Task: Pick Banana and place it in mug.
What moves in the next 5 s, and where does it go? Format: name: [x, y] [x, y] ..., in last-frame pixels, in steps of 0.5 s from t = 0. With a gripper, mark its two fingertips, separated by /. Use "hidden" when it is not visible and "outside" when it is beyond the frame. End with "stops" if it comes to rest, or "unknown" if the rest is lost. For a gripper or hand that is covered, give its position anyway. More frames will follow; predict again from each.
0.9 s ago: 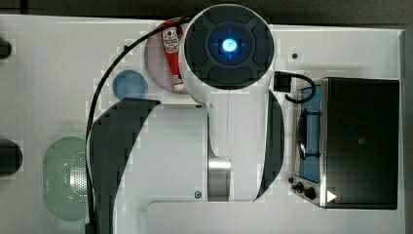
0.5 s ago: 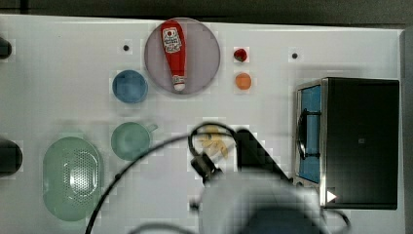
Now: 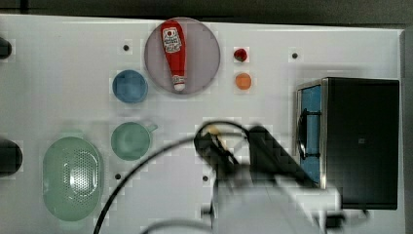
yellow peeled banana: [214, 142] hidden hidden hidden hidden hidden [217, 133] hidden hidden hidden hidden
gripper: [249, 182]/[215, 145] [229, 168]/[202, 151] [230, 149]/[203, 142] [231, 147]/[206, 145] [222, 142]/[208, 141] [223, 141]/[211, 140] [233, 144]/[217, 142] [176, 149]/[160, 147] [113, 172]/[98, 167] [124, 158]/[112, 152] [145, 158]/[126, 145]

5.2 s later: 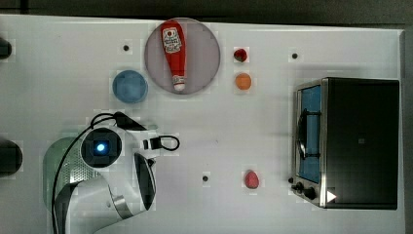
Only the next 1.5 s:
gripper: [145, 158]/[122, 143] [150, 148]/[123, 129] [212, 134]/[183, 98] [253, 150]/[228, 109]

